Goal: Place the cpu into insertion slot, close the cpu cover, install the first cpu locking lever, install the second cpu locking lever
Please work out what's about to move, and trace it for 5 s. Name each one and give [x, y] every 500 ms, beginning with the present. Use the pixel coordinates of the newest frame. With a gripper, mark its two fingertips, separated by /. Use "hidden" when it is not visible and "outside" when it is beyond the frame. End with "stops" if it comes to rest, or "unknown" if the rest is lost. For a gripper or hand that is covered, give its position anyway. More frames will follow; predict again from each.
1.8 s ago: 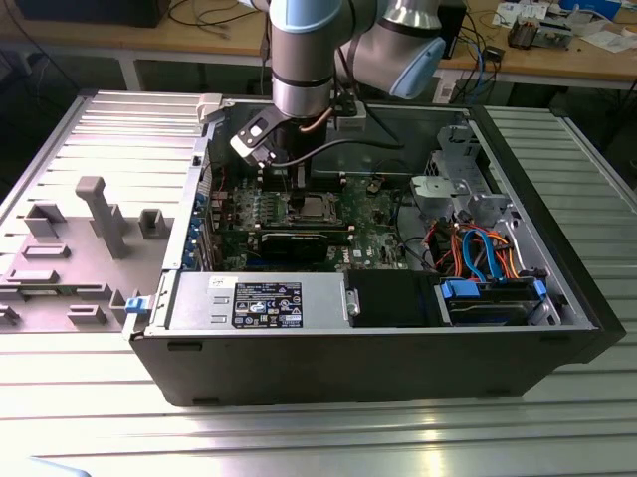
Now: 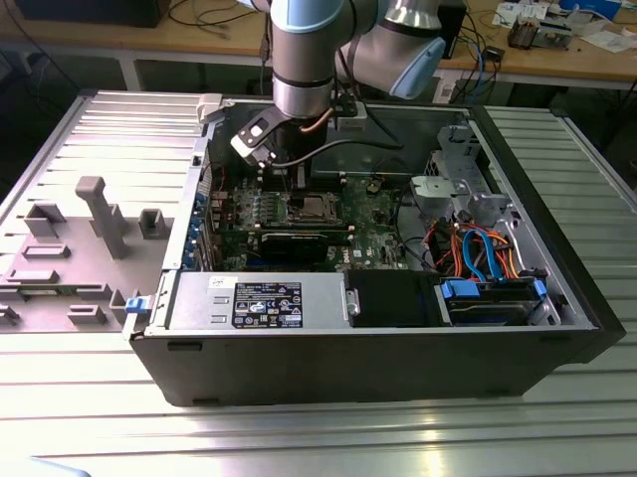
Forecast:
gripper: [297, 204]/[297, 204] [305, 204]/[305, 204] [319, 205]/[319, 204] [320, 205]/[320, 204] [320, 205]/[320, 204] [320, 205]/[320, 204] [321, 199]/[321, 199] [322, 191]/[322, 191] [323, 181]/[323, 181] stops

